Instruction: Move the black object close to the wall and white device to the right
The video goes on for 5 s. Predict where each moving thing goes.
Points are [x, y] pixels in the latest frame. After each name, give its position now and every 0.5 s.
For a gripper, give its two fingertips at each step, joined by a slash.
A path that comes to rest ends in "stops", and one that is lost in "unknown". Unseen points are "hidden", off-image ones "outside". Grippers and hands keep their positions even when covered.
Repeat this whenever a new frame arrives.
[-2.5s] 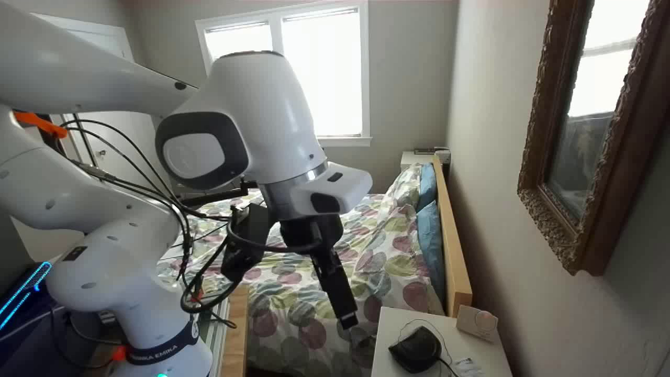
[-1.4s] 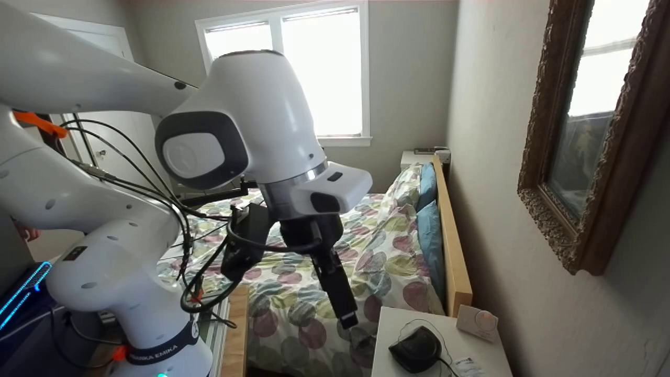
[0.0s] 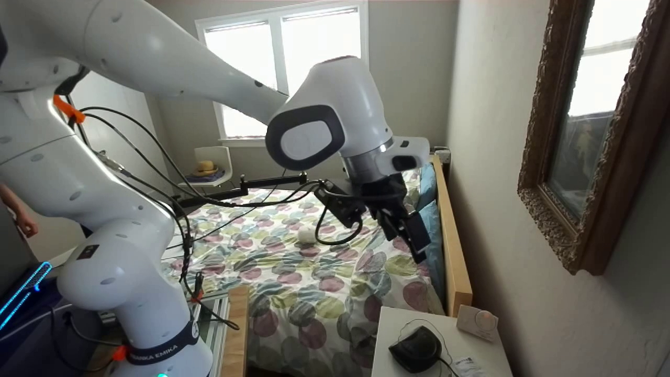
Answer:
gripper: [421, 261]/[394, 241] [433, 274]/[408, 252] [411, 304]/[391, 280] [390, 319]/[372, 294] [410, 330]/[392, 304] [420, 328]/[401, 303] [439, 346]/[419, 318] [446, 362]/[430, 332] [443, 360]/[434, 330] [435, 362]/[437, 335] [427, 365]/[442, 345]

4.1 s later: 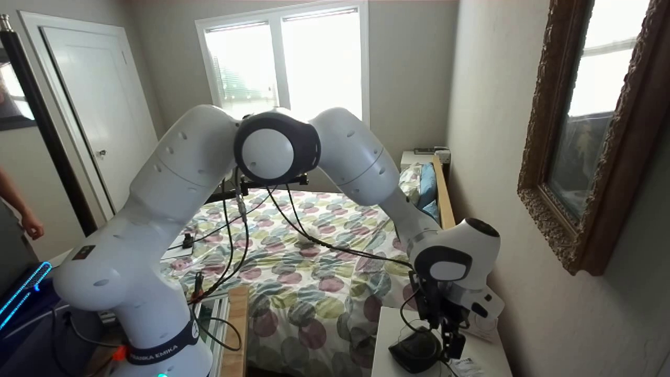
black alarm clock: [416, 350] [416, 350] [416, 350] [416, 350] [416, 350] [416, 350] [416, 350] [419, 351] [426, 353] [432, 353] [434, 353]
gripper: [443, 360]/[434, 330] [433, 362]/[437, 336] [427, 365]/[444, 345] [434, 362]/[455, 346] [437, 371]/[457, 354] [438, 376]/[455, 362] [448, 375]/[460, 364] [457, 373]/[460, 370] [467, 374]/[468, 373] [474, 368]/[475, 366] [475, 366]/[479, 360]

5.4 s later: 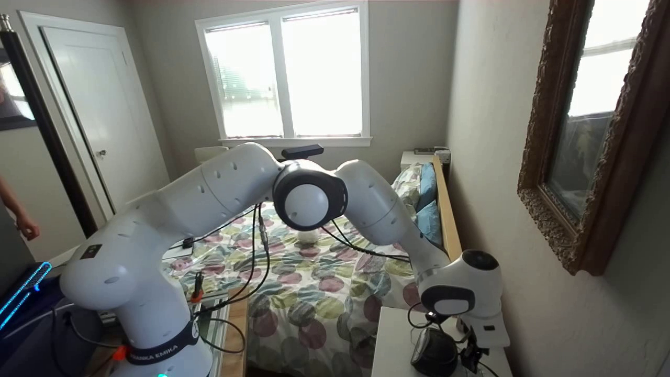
black alarm clock: [434, 353] [434, 353] [434, 353] [436, 352] [439, 351] [447, 351] [455, 353] stops
gripper: [473, 370]/[484, 354] [467, 374]/[478, 354] [462, 366]/[466, 356] [464, 360]/[464, 359] [469, 352]/[470, 350] [473, 351]/[473, 349] [485, 353]/[485, 351] [488, 355]/[488, 353] [488, 367]/[486, 353] [495, 370]/[490, 342] [502, 364]/[497, 336]

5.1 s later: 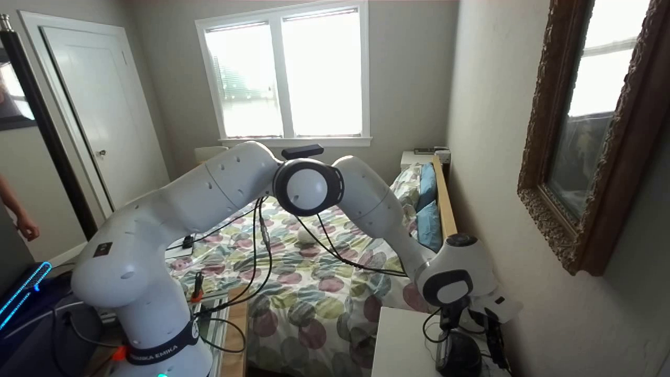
gripper: [503, 365]/[499, 337] [488, 374]/[488, 346] outside/[476, 357] outside/[470, 367] [464, 374]/[464, 371] [463, 370]/[463, 369] [467, 371]/[467, 371] outside outside outside outside

